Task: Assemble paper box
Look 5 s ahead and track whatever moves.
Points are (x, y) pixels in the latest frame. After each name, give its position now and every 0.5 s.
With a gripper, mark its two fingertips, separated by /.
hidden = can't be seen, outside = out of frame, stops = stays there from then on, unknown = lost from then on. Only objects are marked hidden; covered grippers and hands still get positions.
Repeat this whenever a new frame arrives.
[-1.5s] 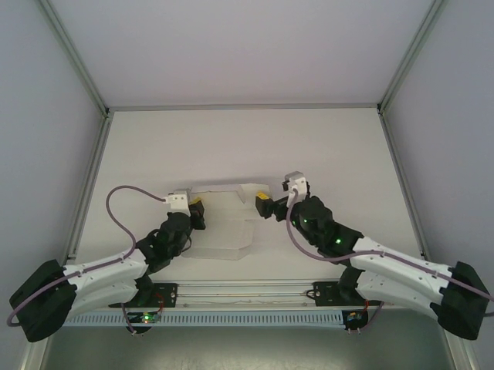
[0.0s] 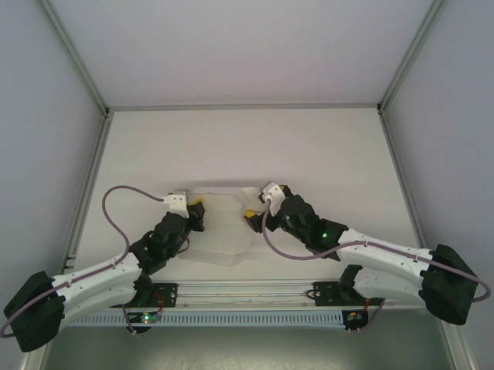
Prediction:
white paper box: (218, 223) (217, 222) (215, 222) (215, 222) (213, 224) (210, 225) (210, 224) (213, 221) (219, 213) (224, 206) (225, 206)
robot's right gripper: (247, 209)/(270, 190) (242, 215)/(263, 194) (248, 207)/(273, 187) (289, 181)/(315, 176) (256, 206)/(273, 194) (241, 217)/(254, 201) (233, 216)/(244, 200) (234, 207)/(244, 196) (242, 194)/(245, 192) (250, 180)/(250, 180) (253, 181)/(255, 180)

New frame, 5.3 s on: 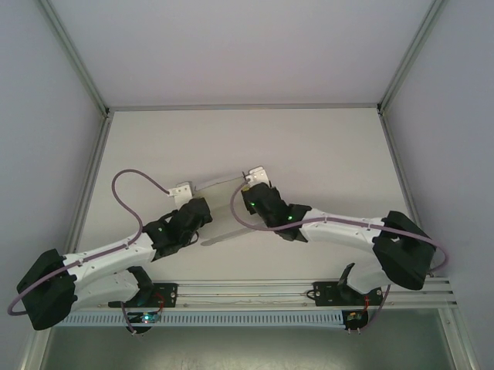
white paper box: (222, 207) (223, 209) (230, 214) (232, 212) (234, 210) (236, 208) (237, 208) (238, 210) (237, 211) (236, 207) (235, 207)
robot's left gripper: (203, 200)/(204, 200) (203, 197)/(204, 197) (212, 195)/(213, 195) (227, 193)/(228, 193) (234, 192)/(235, 193) (231, 195)/(231, 196) (238, 187)/(242, 198) (226, 166)/(243, 189) (171, 190)/(202, 195) (162, 199)/(193, 198) (161, 203)/(191, 203)
robot's right gripper: (248, 186)/(259, 182) (239, 189)/(263, 172) (272, 188)/(299, 179) (302, 193)/(329, 194) (301, 199)/(328, 200) (300, 201)/(327, 201) (299, 202)/(325, 202) (282, 203)/(308, 196) (243, 183)/(251, 155) (234, 184)/(230, 162) (238, 192)/(238, 173)

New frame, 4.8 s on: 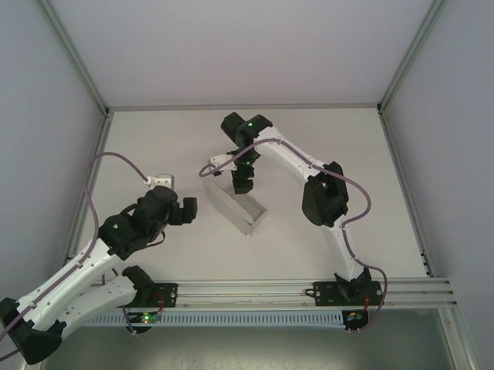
white paper box: (235, 207) (235, 207) (238, 207) (244, 207) (251, 207) (247, 203) (244, 199) (241, 196) (242, 198) stops
robot's left gripper: (163, 200)/(193, 201) (162, 205)/(191, 205) (163, 205)/(192, 205) (163, 207)/(192, 207) (164, 209)/(192, 208) (165, 211)/(193, 210) (167, 212)/(194, 211) (176, 210)/(203, 210) (191, 200)/(217, 208) (210, 175)/(226, 194) (218, 170)/(227, 187)
robot's right gripper: (236, 189)/(232, 169) (238, 198)/(244, 182) (242, 192)/(246, 189) (268, 190)/(269, 190) (264, 200)/(277, 202) (258, 192)/(274, 185) (260, 195)/(262, 194) (264, 208)/(270, 208) (259, 199)/(283, 194) (275, 186)/(294, 172) (274, 185)/(282, 178)

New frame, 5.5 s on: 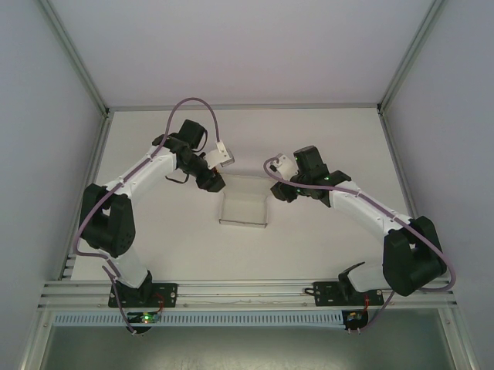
white paper box: (244, 200) (243, 200) (245, 195) (251, 189) (251, 185) (255, 192) (259, 200) (261, 204) (259, 204) (256, 204) (254, 204)
robot's left gripper: (222, 176)/(226, 185) (222, 178)/(226, 185) (222, 178)/(223, 179) (230, 174)/(231, 175) (231, 167)/(233, 167) (235, 180)/(238, 180) (241, 188)/(244, 189) (240, 199)/(249, 202) (228, 208)/(253, 217) (205, 182)/(232, 179) (220, 186)/(242, 179)
robot's right gripper: (273, 187)/(277, 183) (269, 185)/(274, 181) (269, 182)/(269, 182) (274, 172)/(275, 172) (273, 170)/(273, 170) (275, 179)/(275, 179) (281, 188)/(281, 188) (283, 195)/(283, 195) (283, 197)/(283, 197) (280, 197)/(280, 197) (278, 200)/(278, 200)

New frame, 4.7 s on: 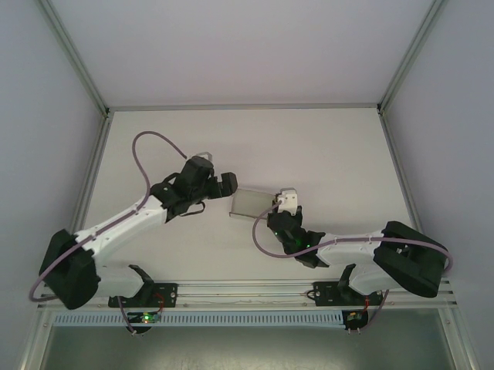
white paper box: (255, 204) (254, 204) (254, 203) (255, 201) (255, 202) (256, 202) (256, 203) (256, 202) (254, 200) (258, 199) (266, 202)
robot's left gripper: (209, 185)/(235, 180) (225, 189)/(245, 183) (230, 197)/(245, 191) (233, 199)/(245, 194) (237, 199)/(246, 196) (241, 199)/(244, 198) (239, 199)/(241, 198) (239, 200)/(241, 199) (236, 199)/(241, 197) (230, 180)/(250, 188) (254, 207)/(262, 237)
robot's right gripper: (278, 198)/(278, 198) (277, 200)/(277, 200) (277, 211)/(280, 211) (273, 226)/(293, 219) (278, 209)/(301, 207) (276, 207)/(299, 208) (275, 200)/(297, 206) (269, 198)/(284, 204) (269, 195)/(276, 199) (275, 193)/(281, 197) (278, 200)/(283, 205)

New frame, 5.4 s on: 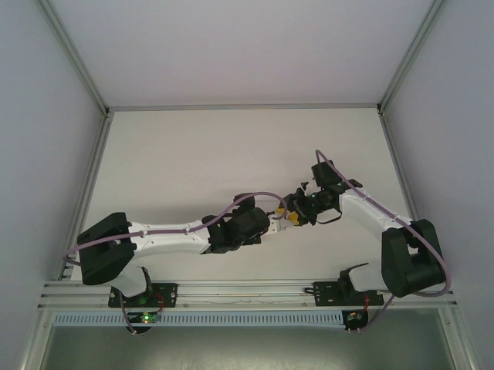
white paper box: (266, 214) (266, 214) (259, 215) (251, 213) (250, 213) (250, 213) (251, 213) (250, 213) stops
robot's left gripper: (255, 201)/(260, 229) (257, 212)/(259, 228) (256, 213)/(258, 226) (245, 209)/(248, 220) (248, 210)/(250, 222) (248, 209)/(250, 221) (248, 209)/(250, 221) (246, 209)/(248, 221) (245, 208)/(248, 220) (244, 206)/(249, 223) (245, 201)/(254, 226)
robot's right gripper: (278, 210)/(283, 217) (276, 210)/(283, 218) (276, 198)/(290, 218) (297, 177)/(315, 183) (280, 192)/(293, 189) (270, 204)/(279, 198) (271, 200)/(276, 196) (269, 198)/(269, 198) (268, 196)/(268, 196) (269, 198)/(269, 198) (269, 200)/(269, 200)

